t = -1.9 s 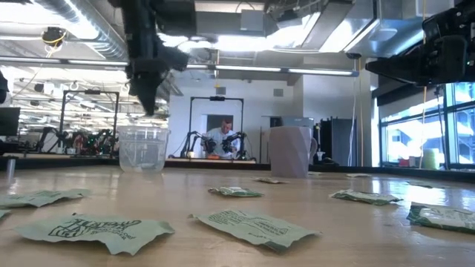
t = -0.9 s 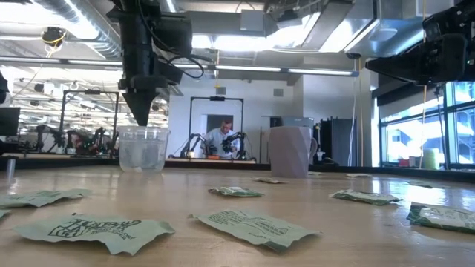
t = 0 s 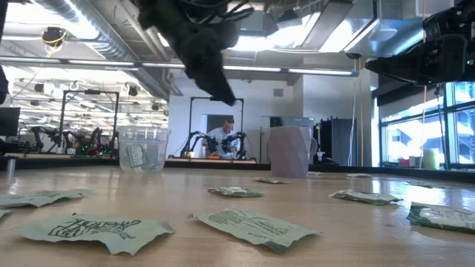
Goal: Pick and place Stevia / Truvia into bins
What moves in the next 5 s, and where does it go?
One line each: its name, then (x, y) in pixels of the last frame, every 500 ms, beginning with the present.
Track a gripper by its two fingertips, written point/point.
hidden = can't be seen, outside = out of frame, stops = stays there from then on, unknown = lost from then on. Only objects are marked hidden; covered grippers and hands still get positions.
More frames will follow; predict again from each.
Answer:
green sweetener packet: (270, 180) (270, 180) (266, 178) (261, 175) (247, 169) (192, 145) (137, 122) (140, 131) (146, 155) stops
robot's left gripper: (233, 104)/(233, 102) (258, 155)/(258, 156) (262, 174)/(261, 175) (260, 180)/(260, 181) (245, 156)/(245, 156) (175, 105)/(175, 106) (133, 118)/(133, 119) (139, 126)/(139, 127) (157, 126)/(158, 127) (207, 101)/(204, 99) (224, 151)/(214, 150)

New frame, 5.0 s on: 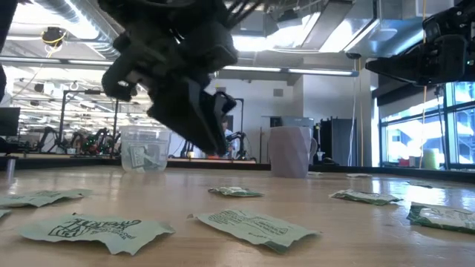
green sweetener packet: (235, 192) (235, 192) (234, 191) (232, 187) (223, 161) (191, 97) (156, 108) (148, 130) (143, 138) (140, 153) (140, 153)
robot's left gripper: (224, 151)/(214, 150) (233, 180)/(224, 180) (229, 186)/(224, 187) (227, 187)/(225, 187) (225, 154)/(224, 154) (181, 88)/(181, 88) (150, 108)/(150, 108) (144, 130)/(145, 131) (143, 137)/(143, 137) (155, 115)/(155, 116) (143, 97)/(137, 91)

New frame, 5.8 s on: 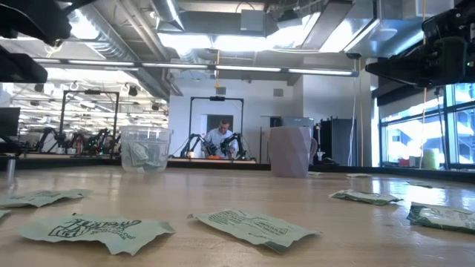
green sweetener packet: hidden hidden hidden hidden hidden hidden (150, 123) (154, 123) (151, 127) (148, 142) (149, 155)
robot's left gripper: outside outside outside outside outside outside (151, 107)/(151, 107) (162, 112)/(162, 112) (152, 117)/(152, 117) (149, 131)/(150, 131) (156, 121)/(157, 121)

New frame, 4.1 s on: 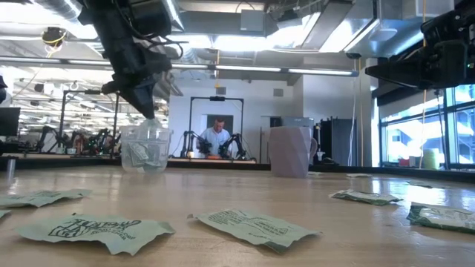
green sweetener packet: (148, 129) (148, 145) (149, 156) stops
green sweetener packet: (42, 197) (42, 197) (42, 197) (42, 197) (42, 197) (42, 197) (47, 196) (54, 195) (61, 183) (161, 96) (149, 106)
robot's left gripper: (151, 118)/(151, 118) (148, 134)/(149, 134) (160, 116)/(161, 115) (153, 87)/(144, 83) (110, 152)/(93, 149) (102, 170)/(81, 168) (90, 198)/(68, 198) (81, 204)/(70, 205) (76, 186)/(76, 186) (168, 78)/(168, 78) (148, 99)/(148, 99)

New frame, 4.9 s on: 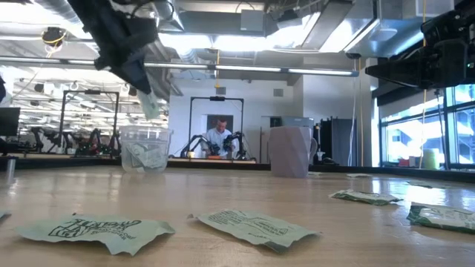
green sweetener packet: (148, 104) (150, 116) (151, 128) (152, 142) (152, 147) (151, 152) stops
green sweetener packet: (1, 214) (1, 214) (1, 214) (1, 214) (1, 214) (1, 214) (1, 214) (2, 214) (5, 214) (23, 200) (96, 145)
robot's left gripper: (148, 93)/(148, 93) (147, 118)/(147, 118) (155, 123)/(155, 123) (154, 125)/(155, 124) (168, 101)/(169, 101) (158, 94)/(144, 89) (62, 142)/(25, 135) (19, 187)/outside (18, 216)/outside (38, 214)/(34, 214) (106, 143)/(106, 143)

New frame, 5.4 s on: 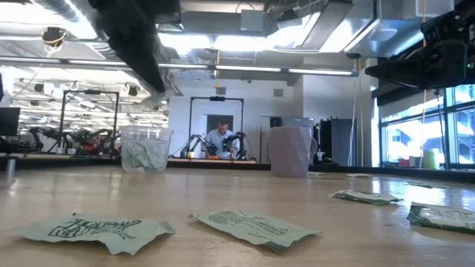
green sweetener packet: (154, 101) (154, 104) (158, 119) (158, 135) (155, 145) (154, 151) stops
green sweetener packet: (95, 232) (95, 232) (95, 232) (95, 232) (95, 232) (95, 232) (95, 232) (95, 232) (95, 232) (99, 228) (114, 213)
robot's left gripper: (161, 91)/(161, 91) (153, 95)/(153, 95) (157, 112)/(157, 112) (157, 124)/(157, 124) (157, 126)/(157, 126) (156, 124)/(158, 125) (197, 77)/(192, 74) (159, 135)/(133, 128) (120, 192)/(81, 190) (101, 237)/(71, 242) (104, 233)/(99, 234)

